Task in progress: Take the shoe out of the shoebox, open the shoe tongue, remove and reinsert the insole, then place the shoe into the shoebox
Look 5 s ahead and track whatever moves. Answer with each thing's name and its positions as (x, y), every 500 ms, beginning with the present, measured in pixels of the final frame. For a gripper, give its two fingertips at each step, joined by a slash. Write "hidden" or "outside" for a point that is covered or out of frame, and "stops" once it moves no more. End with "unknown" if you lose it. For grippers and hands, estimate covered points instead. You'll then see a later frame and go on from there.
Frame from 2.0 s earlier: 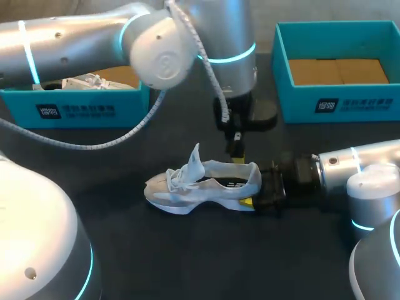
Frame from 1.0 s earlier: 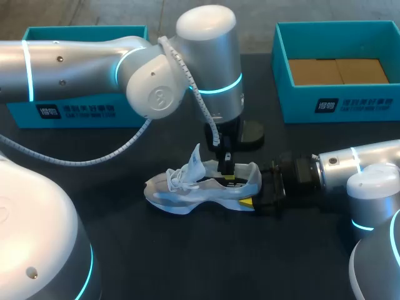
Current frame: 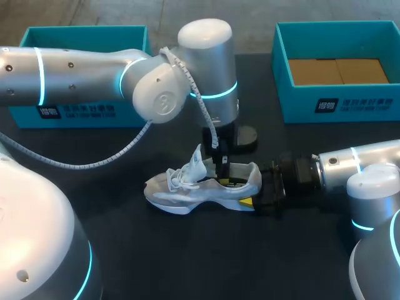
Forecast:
robot's left gripper: (225, 182)/(225, 182) (214, 194)/(214, 194) (210, 196)/(210, 196) (214, 193)/(213, 199) (216, 187)/(215, 195) (216, 182)/(216, 186) (218, 180)/(218, 182) (217, 179)/(216, 180) (213, 179)/(212, 180) (211, 178)/(210, 179) (209, 176)/(209, 177)

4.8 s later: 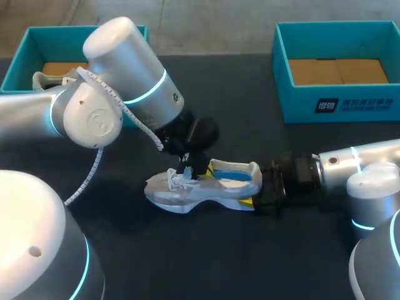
robot's left gripper: (210, 175)/(210, 176) (214, 168)/(210, 180) (217, 170)/(214, 181) (221, 171)/(217, 184) (222, 177)/(221, 184) (225, 177)/(225, 178) (220, 173)/(220, 174) (213, 177)/(211, 183) (216, 174)/(213, 190) (221, 173)/(219, 190) (221, 168)/(218, 190)

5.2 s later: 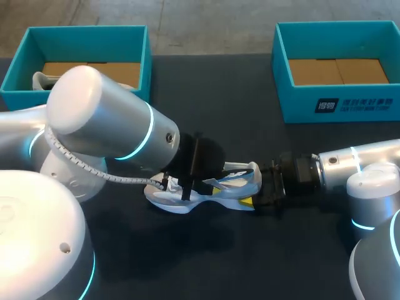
blue and black insole: (206, 181) (206, 181) (206, 181) (206, 181) (206, 180) (206, 179) (208, 178) (209, 176) (213, 174) (219, 169) (229, 157)
robot's left gripper: (220, 170)/(217, 189) (220, 169)/(218, 188) (226, 169)/(225, 190) (231, 167)/(231, 185) (232, 165)/(232, 181) (233, 166)/(234, 178) (234, 168)/(234, 170) (237, 166)/(237, 168) (239, 162)/(238, 164) (247, 157)/(246, 159) (255, 141)/(255, 143)

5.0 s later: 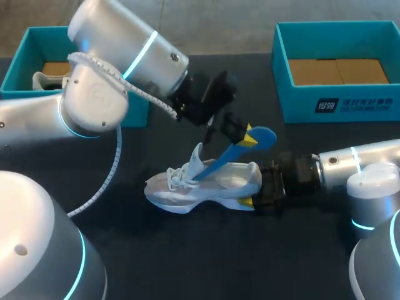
blue and black insole: (229, 157) (238, 141) (238, 133) (237, 133) (252, 118) (254, 106) (255, 94) (251, 88) (236, 91) (212, 86) (209, 87)
robot's left gripper: (255, 141)/(255, 143) (262, 118)/(261, 120) (260, 108)/(260, 109) (260, 108)/(259, 110) (271, 83)/(271, 84) (276, 56)/(276, 57) (276, 36)/(276, 37) (274, 27)/(274, 27) (249, 38)/(249, 38) (224, 30)/(224, 30) (223, 29)/(223, 29)

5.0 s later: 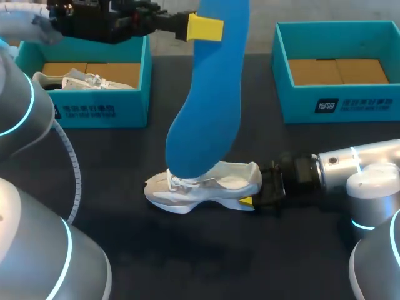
blue and black insole: (209, 87) (202, 98) (197, 102) stops
robot's left gripper: (223, 29)/(223, 29) (217, 42)/(216, 43) (205, 46)/(204, 46) stops
robot's right gripper: (239, 201)/(238, 178) (239, 201)/(238, 178) (239, 201)/(238, 178) (239, 201)/(238, 178) (242, 202)/(241, 175) (251, 203)/(250, 175) (259, 196)/(257, 168) (258, 188)/(257, 160) (251, 186)/(250, 158) (241, 184)/(242, 157) (243, 190)/(245, 162)

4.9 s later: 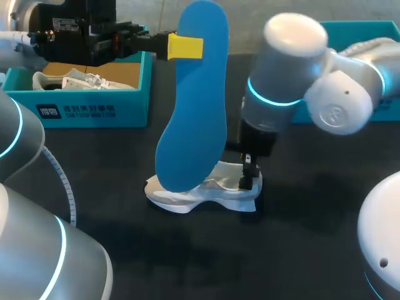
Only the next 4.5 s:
white and beige sneaker: (204, 187) (204, 187) (204, 187) (204, 187) (204, 187) (204, 187) (204, 187) (203, 184) (202, 179) (200, 174)
robot's right gripper: (242, 189)/(245, 162) (245, 192)/(247, 164) (241, 183)/(243, 155) (233, 174)/(233, 146) (226, 178)/(227, 151) (224, 178)/(226, 155) (225, 176)/(226, 164) (226, 172)/(227, 171) (228, 169)/(228, 167) (225, 164)/(225, 163)

